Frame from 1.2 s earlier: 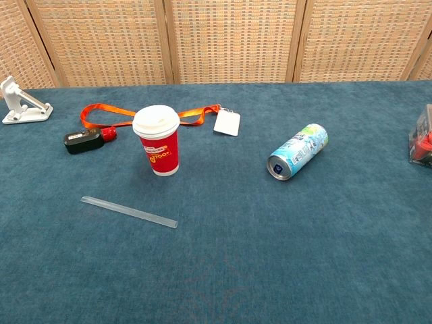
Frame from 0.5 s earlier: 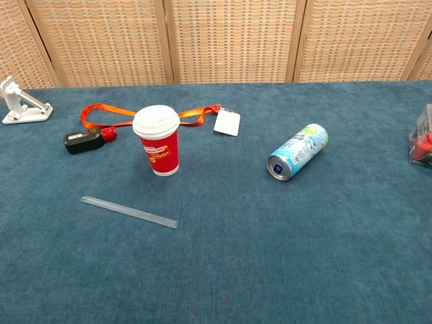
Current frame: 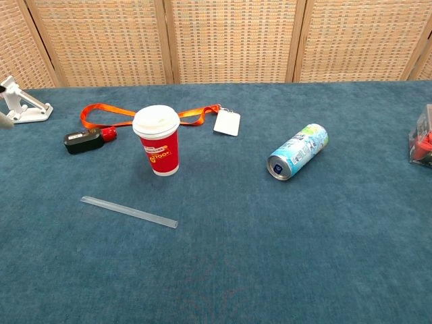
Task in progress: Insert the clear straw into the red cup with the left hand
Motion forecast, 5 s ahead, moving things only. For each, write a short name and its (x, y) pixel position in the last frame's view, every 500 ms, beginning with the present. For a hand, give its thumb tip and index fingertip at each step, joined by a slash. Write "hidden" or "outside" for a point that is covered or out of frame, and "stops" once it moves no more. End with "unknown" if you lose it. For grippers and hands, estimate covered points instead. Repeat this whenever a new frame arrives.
left robot hand: (0, 188)/(12, 126) (61, 205)/(92, 165) (104, 215)/(125, 189) (121, 224)/(138, 203) (133, 227)/(148, 208) (139, 226)/(153, 209) (144, 225)/(156, 209) (148, 223)/(158, 213) (147, 223)/(156, 213) (146, 224)/(154, 214) (147, 226)/(153, 217)

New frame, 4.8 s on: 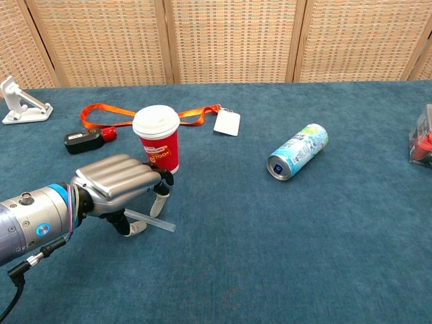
clear straw: (128, 213) (129, 213) (153, 197) (175, 129) (154, 51) (127, 42) (141, 52) (157, 55) (163, 61) (156, 81) (157, 115)
left robot hand: (146, 225)/(153, 216) (148, 227)/(153, 219) (170, 206)/(172, 197) (190, 127)/(191, 115) (166, 30)/(162, 21) (133, 12)/(129, 5) (146, 26)/(141, 17) (162, 33)/(157, 24) (168, 40)/(163, 30) (161, 59)/(157, 50) (158, 73)/(155, 35)

